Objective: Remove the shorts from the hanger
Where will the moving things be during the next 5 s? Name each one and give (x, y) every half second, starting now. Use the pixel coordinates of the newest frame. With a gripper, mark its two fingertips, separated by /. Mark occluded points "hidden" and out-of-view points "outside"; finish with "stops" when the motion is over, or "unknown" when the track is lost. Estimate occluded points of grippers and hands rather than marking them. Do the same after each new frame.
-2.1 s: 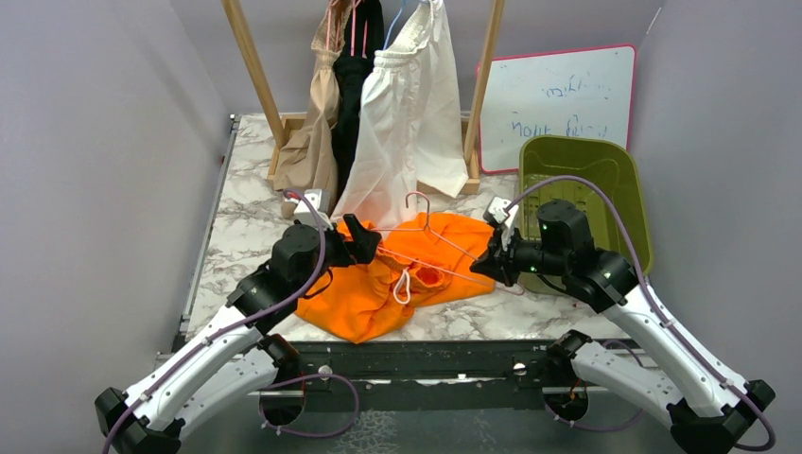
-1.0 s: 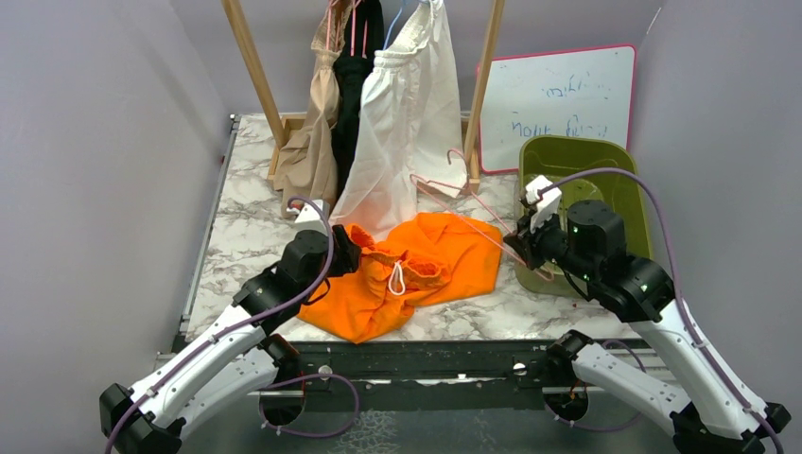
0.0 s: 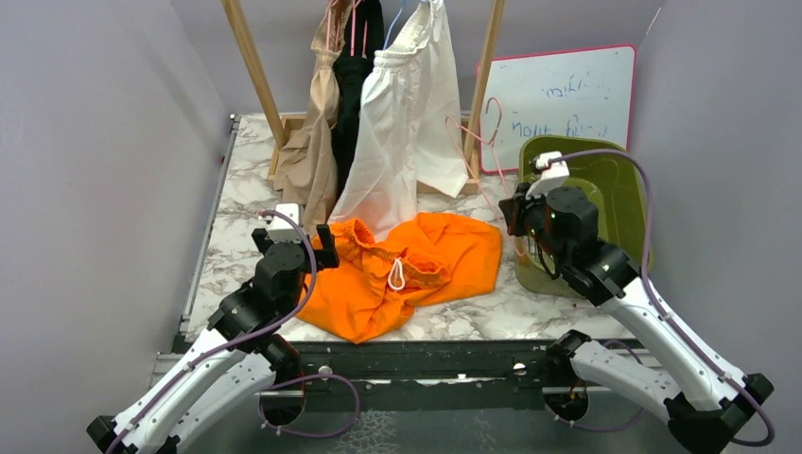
pink wire hanger: (490, 167) (485, 112) (480, 57) (473, 39) (470, 31) (475, 34) (484, 38) (482, 41) stops
robot's right gripper: (503, 201)/(504, 200) (493, 145)/(494, 145) (485, 91)/(486, 91) (472, 54)/(473, 54) (473, 47)/(474, 47) (471, 58)/(472, 58) (489, 49)/(490, 49) (488, 62)/(489, 62) stops

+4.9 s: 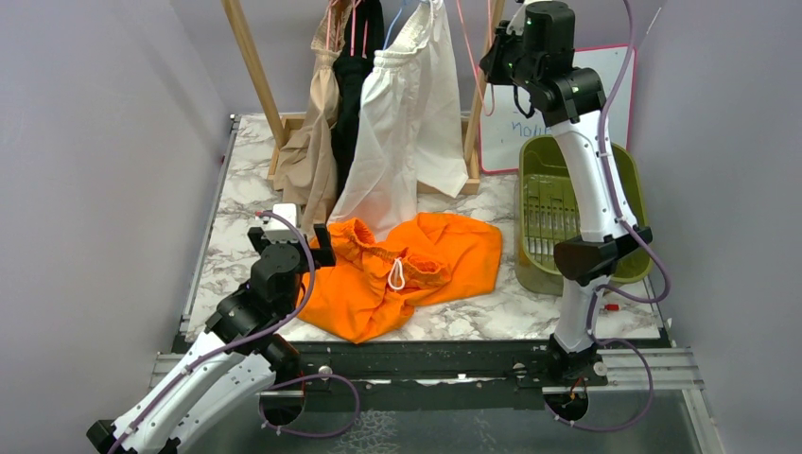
pink wire hanger: (477, 43) (477, 50) (474, 60) (476, 102) (478, 148) (477, 169) (478, 172) (481, 162) (495, 129) (500, 88) (495, 53)
robot's left gripper: (286, 234)/(327, 232) (356, 209)/(385, 222) (429, 198)/(457, 208) (440, 178)/(466, 175) (465, 186)/(466, 185) (469, 197)/(469, 197) (467, 197)/(467, 197) (471, 198)/(471, 198) (465, 217)/(472, 206) (403, 209)/(433, 210) (348, 229)/(385, 230)
robot's right gripper: (483, 63)/(484, 63) (483, 74)/(484, 74) (483, 99)/(484, 99) (491, 174)/(492, 174) (490, 208)/(490, 207) (489, 220)/(500, 216) (494, 242)/(513, 235) (503, 252)/(504, 251) (522, 213)/(522, 213) (525, 164)/(526, 164) (516, 127)/(517, 127)

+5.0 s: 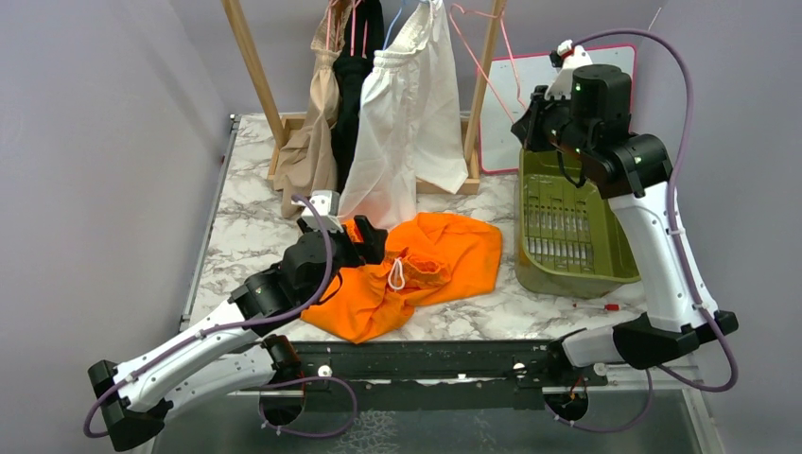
orange shorts: (396, 273) (396, 273) (396, 273) (396, 273) (396, 273) (396, 273) (396, 273) (395, 274) (394, 275) (417, 282) (445, 259)
pink wire hanger: (495, 53) (489, 41) (487, 38) (483, 40) (481, 45) stops
robot's left gripper: (347, 230)/(385, 231) (338, 235)/(374, 234) (336, 239)/(372, 238) (337, 240)/(373, 238) (340, 242)/(376, 240) (331, 236)/(369, 234) (291, 224)/(329, 216) (273, 231)/(312, 220) stops
robot's right gripper: (516, 127)/(517, 127) (507, 101)/(507, 100) (504, 92)/(505, 91) (502, 99)/(503, 99) (496, 132)/(523, 129) (481, 231)/(501, 218) (437, 281)/(448, 257) (392, 262)/(410, 234) (381, 282)/(402, 260) (430, 283)/(432, 282) (451, 253)/(453, 251)

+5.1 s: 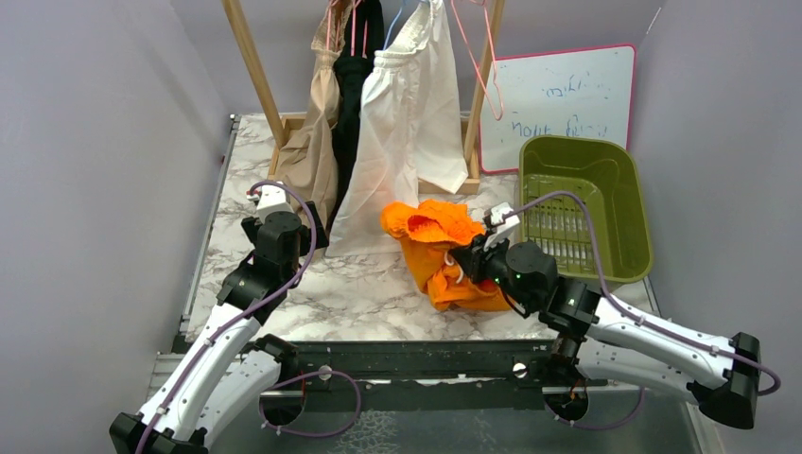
orange shorts: (451, 252) (496, 185) (565, 171) (591, 167) (591, 175) (572, 176) (583, 166) (600, 153) (608, 168) (616, 183) (593, 189)
robot's right gripper: (454, 247)/(456, 246) (518, 181)/(522, 180) (589, 169)/(594, 169) (627, 163)/(631, 164) (612, 173)/(617, 173) (584, 173)/(589, 173) (574, 168)/(578, 168) (611, 140)/(615, 141) (617, 170)/(621, 171) (653, 178)/(657, 180) (608, 208)/(611, 210)

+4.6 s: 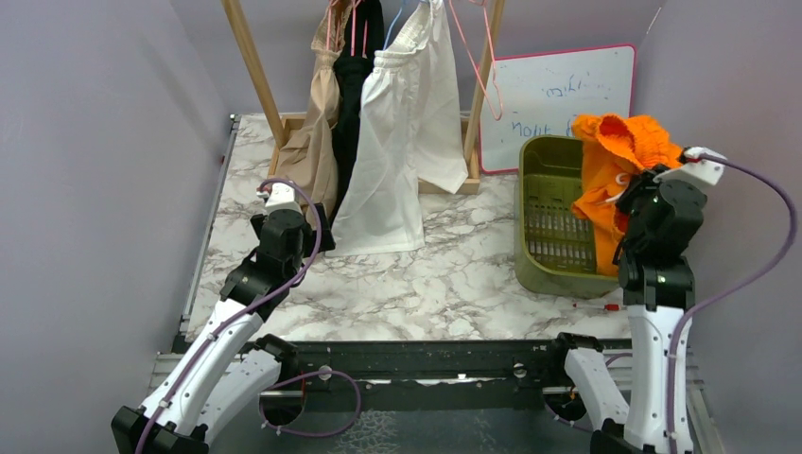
orange shorts: (619, 181) (586, 191) (567, 184) (554, 171) (558, 177) (562, 182) (563, 186) (565, 190) stops
robot's right gripper: (637, 178)/(641, 180) (609, 203)/(612, 205) (570, 170)/(573, 170) (557, 154)/(560, 153) (576, 179)/(579, 178) (593, 175)/(597, 174) (571, 197)/(582, 196) (569, 172)/(596, 172) (556, 191)/(579, 196) (570, 167)/(606, 175) (551, 167)/(575, 181)

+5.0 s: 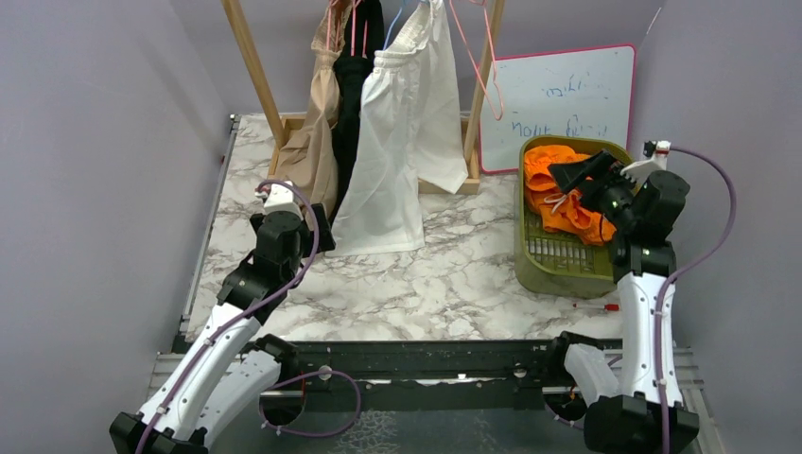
robot's left gripper: (288, 230)/(327, 224) (315, 203)/(353, 206) (363, 120)/(395, 131) (368, 81)/(402, 92) (379, 89)/(399, 97) (372, 89)/(400, 99) (353, 87)/(385, 92) (363, 91)/(390, 95) (391, 88)/(394, 88) stops
robot's right gripper: (551, 166)/(576, 180) (512, 214)/(521, 215) (504, 234)/(510, 231) (502, 240)/(509, 238) stops

